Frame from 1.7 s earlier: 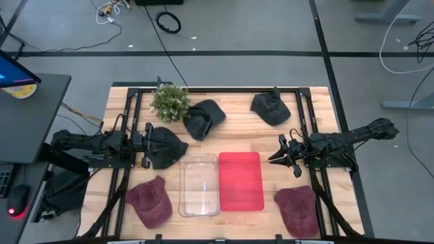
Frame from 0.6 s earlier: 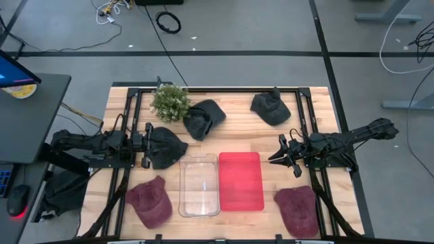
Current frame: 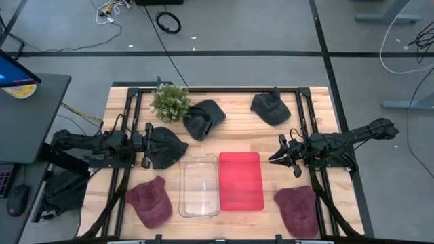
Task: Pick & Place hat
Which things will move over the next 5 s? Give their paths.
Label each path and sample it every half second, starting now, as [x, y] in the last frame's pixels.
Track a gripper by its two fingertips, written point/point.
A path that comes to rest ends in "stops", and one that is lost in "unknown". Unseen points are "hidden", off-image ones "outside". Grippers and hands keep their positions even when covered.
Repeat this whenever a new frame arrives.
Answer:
robot's right gripper: [270, 163]/[269, 160] [270, 163]/[269, 160] [270, 163]/[269, 160] [278, 154]/[277, 151] [285, 150]/[283, 147] [295, 142]/[293, 139] [274, 159]/[271, 152] [287, 206]/[291, 198] [295, 229]/[299, 218] [294, 223]/[297, 212] [297, 219]/[300, 210]

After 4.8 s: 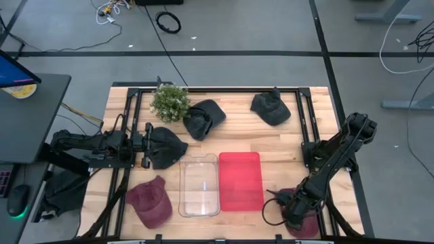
maroon cap: [298, 211] [296, 205] [284, 196] [244, 180] [242, 186] stops
robot's right gripper: [295, 220]/[298, 209] [297, 216]/[297, 215] [286, 197]/[286, 197] [248, 183]/[248, 183] [242, 189]/[242, 189] [241, 190]/[242, 186] [236, 178]/[238, 170] [244, 147]/[246, 140] [262, 118]/[264, 112] [267, 113]/[271, 105] [266, 111]/[267, 111]

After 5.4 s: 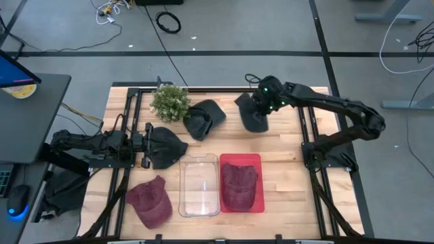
black cap: [252, 113] [225, 127] [216, 160] [208, 170] [203, 176] [203, 177] [198, 183] [199, 186] [201, 187] [207, 187] [207, 186]
robot's right gripper: [252, 114]/[252, 114] [228, 130]/[228, 129] [220, 160]/[220, 160] [205, 171]/[205, 171] [203, 177]/[203, 177] [204, 179]/[205, 177] [204, 180]/[206, 175] [205, 182]/[205, 175] [195, 182]/[195, 175] [201, 184]/[201, 178] [196, 181]/[196, 175]

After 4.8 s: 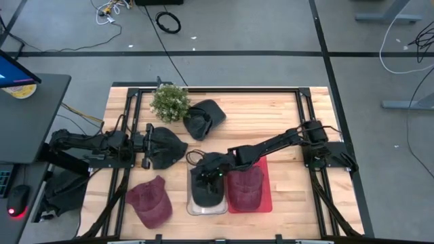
robot's left gripper: [169, 143]/[169, 149] [169, 143]/[169, 149] [169, 143]/[169, 149] [169, 143]/[169, 149] [169, 144]/[168, 151] [168, 139]/[167, 145] [150, 147]/[146, 154] [132, 154]/[126, 160] [128, 191]/[122, 197] [168, 202]/[163, 209] [167, 201]/[166, 208]
robot's right gripper: [197, 185]/[197, 179] [199, 177]/[198, 170] [217, 173]/[215, 166] [236, 177]/[233, 168] [250, 179]/[246, 171] [271, 182]/[266, 173] [289, 170]/[284, 161] stops

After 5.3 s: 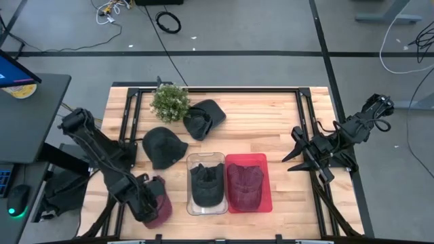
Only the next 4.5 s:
maroon cap: [151, 202] [150, 203] [149, 204] [150, 205] [151, 207] [153, 206] [154, 204] [163, 190] [184, 169] [199, 166]
robot's left gripper: [155, 200]/[156, 207] [144, 209]/[146, 215] [142, 210]/[143, 216] [140, 204]/[141, 210] [143, 212]/[144, 219] [145, 216]/[145, 217] [144, 212]/[144, 212] [149, 196]/[149, 196] [177, 166]/[177, 166] [191, 171]/[191, 171]
robot's right gripper: [288, 170]/[283, 162] [288, 170]/[283, 162] [287, 171]/[282, 163] [286, 170]/[281, 162] [286, 170]/[281, 162] [285, 171]/[280, 163] [281, 174]/[276, 165] [261, 185]/[257, 176] [247, 187]/[245, 178] [231, 179]/[229, 171]

